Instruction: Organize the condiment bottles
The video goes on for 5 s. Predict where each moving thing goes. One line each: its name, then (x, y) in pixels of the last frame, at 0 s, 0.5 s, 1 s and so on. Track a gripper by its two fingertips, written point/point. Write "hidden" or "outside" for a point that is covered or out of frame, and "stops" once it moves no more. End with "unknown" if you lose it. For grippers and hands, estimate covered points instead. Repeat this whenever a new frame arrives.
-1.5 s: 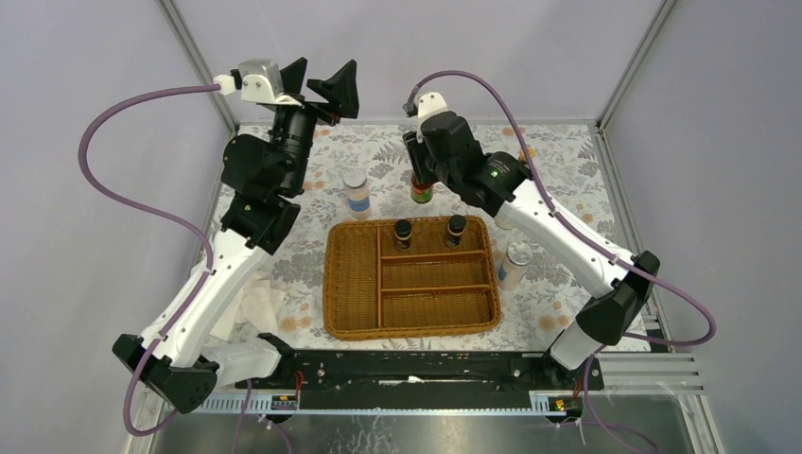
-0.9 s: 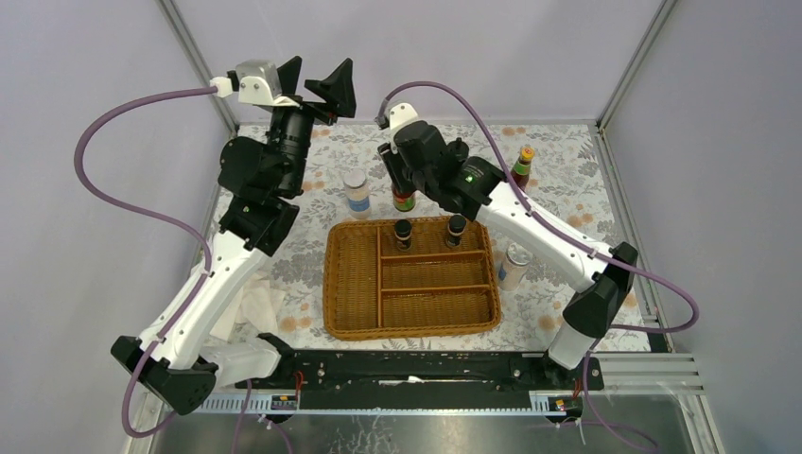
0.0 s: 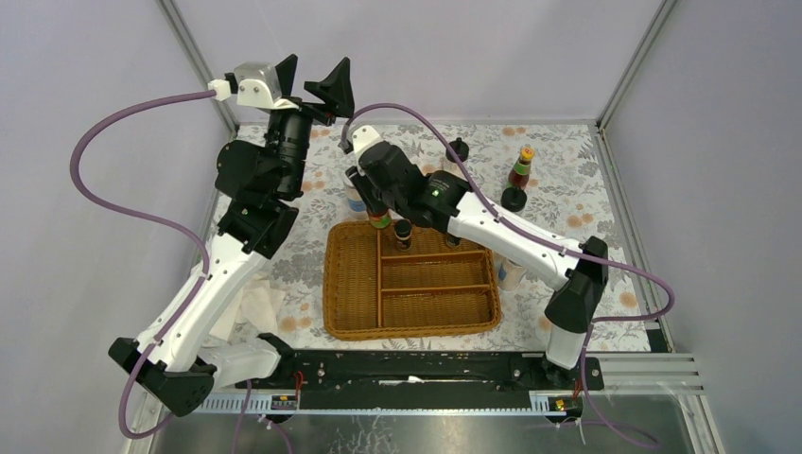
yellow-capped sauce bottle: (376, 204) (368, 214) (360, 223) (355, 233) stops
robot's left gripper: (297, 55)/(346, 57) (295, 50)/(347, 54) (298, 44)/(351, 51) (306, 45)/(360, 58) (286, 42)/(343, 57) stops
robot's right gripper: (365, 193)/(378, 184) (351, 204)/(363, 194) (349, 215)/(361, 205) (344, 223)/(355, 213) stops

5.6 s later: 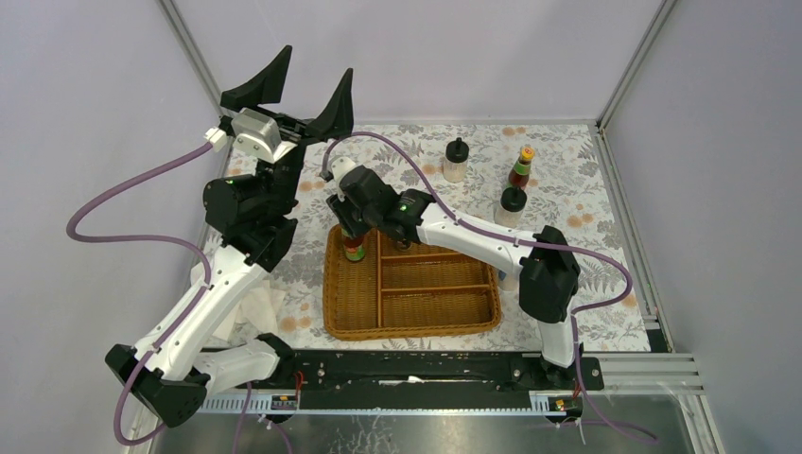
robot's left gripper: (291, 47)/(349, 67) (292, 47)/(349, 67) (295, 47)/(351, 67) (294, 47)/(351, 67) (294, 47)/(352, 67) (296, 47)/(353, 67) (296, 47)/(353, 67) (296, 47)/(353, 67) (296, 47)/(353, 67) (302, 48)/(358, 68) (326, 53)/(378, 73)
robot's right gripper: (343, 224)/(354, 215) (345, 225)/(355, 216) (346, 225)/(357, 216) (347, 225)/(357, 216) (343, 224)/(358, 213) (344, 224)/(358, 212) (337, 215)/(353, 202) (337, 209)/(352, 196) (373, 172)/(390, 162) (442, 146)/(464, 141) (488, 142)/(515, 141)

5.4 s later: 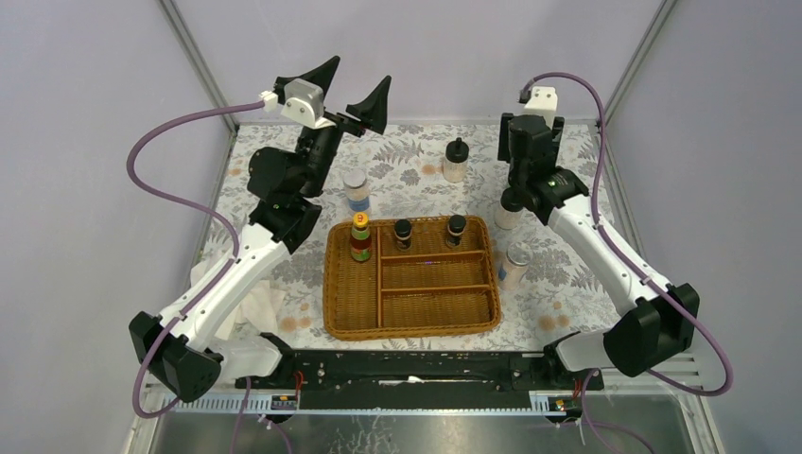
robot's left gripper: (340, 57)/(388, 74) (340, 61)/(388, 76) (348, 64)/(395, 79) (353, 65)/(399, 80) (355, 65)/(401, 81) (355, 64)/(402, 80) (356, 67)/(402, 83) (356, 68)/(401, 84) (350, 68)/(397, 84) (338, 68)/(386, 82) (327, 66)/(376, 78)
robot's right gripper: (515, 139)/(544, 141) (518, 147)/(548, 151) (525, 151)/(553, 156) (516, 157)/(543, 161) (516, 154)/(542, 157) (519, 150)/(542, 154) (520, 152)/(535, 154) (522, 151)/(535, 153) (521, 152)/(534, 154) (521, 140)/(535, 141) (519, 130)/(532, 131)

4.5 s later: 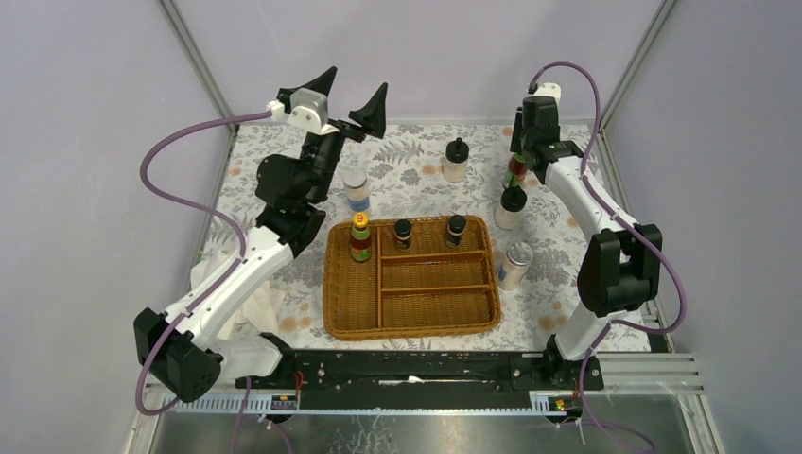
yellow-capped sauce bottle: (518, 166) (513, 161) (501, 154) (476, 177) (450, 200) (423, 225) (389, 262) (367, 278) (357, 283) (350, 284) (346, 282)
robot's left gripper: (337, 68)/(385, 81) (327, 66)/(376, 78) (321, 65)/(371, 76) (314, 65)/(364, 74) (300, 51)/(352, 59) (293, 37)/(347, 44) (290, 33)/(345, 40) (285, 29)/(341, 36) (283, 29)/(341, 36) (280, 33)/(337, 41) (285, 48)/(341, 56)
robot's right gripper: (521, 139)/(535, 140) (518, 130)/(532, 131) (505, 124)/(519, 125) (471, 125)/(485, 122) (448, 151)/(463, 145) (415, 198)/(428, 188) (375, 244)/(385, 231) (352, 259)/(361, 245) (340, 268)/(347, 254) (330, 270)/(337, 256) (330, 270)/(336, 256)

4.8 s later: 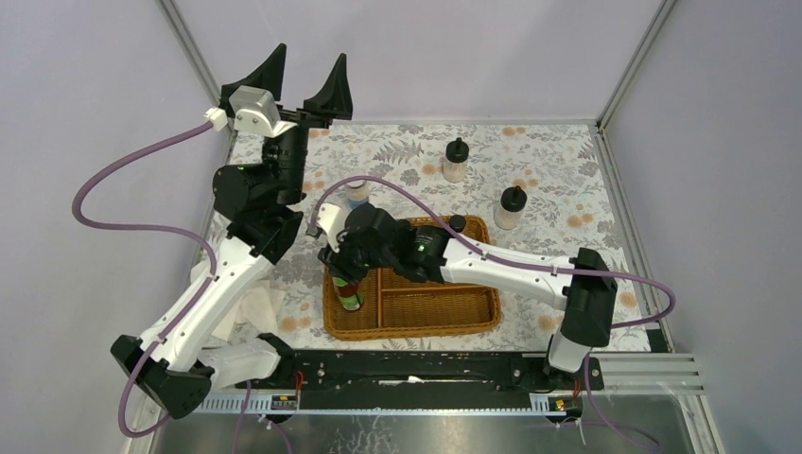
robot's left gripper: (286, 45)/(342, 53) (280, 57)/(336, 65) (281, 63)/(336, 71) (281, 64)/(336, 72) (281, 64)/(336, 72) (283, 64)/(336, 72) (285, 64)/(338, 71) (284, 62)/(337, 69) (280, 55)/(333, 61) (288, 40)/(341, 41) (299, 31)/(346, 23)
robot's right gripper: (329, 271)/(335, 257) (330, 259)/(337, 246) (335, 257)/(341, 245) (337, 258)/(343, 245) (340, 259)/(346, 247) (342, 261)/(348, 248) (341, 264)/(348, 250) (337, 266)/(344, 251) (330, 262)/(338, 245) (325, 252)/(334, 231) (340, 218)/(358, 195)

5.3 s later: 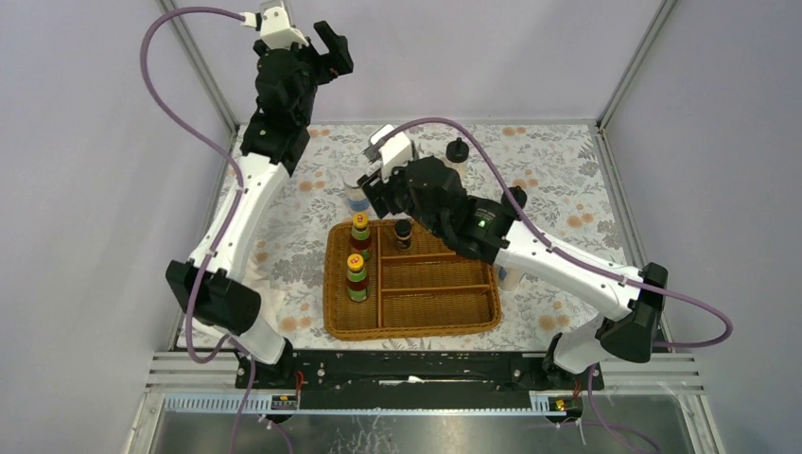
robot's left gripper: (302, 48)/(342, 37) (321, 102)/(357, 95) (329, 140)/(365, 139) (331, 157)/(368, 157) (336, 174)/(372, 176) (339, 181)/(374, 183) (337, 184)/(370, 186) (340, 182)/(369, 183) (344, 182)/(367, 182) (344, 181)/(367, 182) (346, 163)/(369, 163)
robot's right gripper: (366, 186)/(390, 165) (434, 140)/(468, 131) (466, 141)/(502, 138) (492, 138)/(530, 140) (492, 142)/(529, 145) (492, 146)/(529, 149) stops

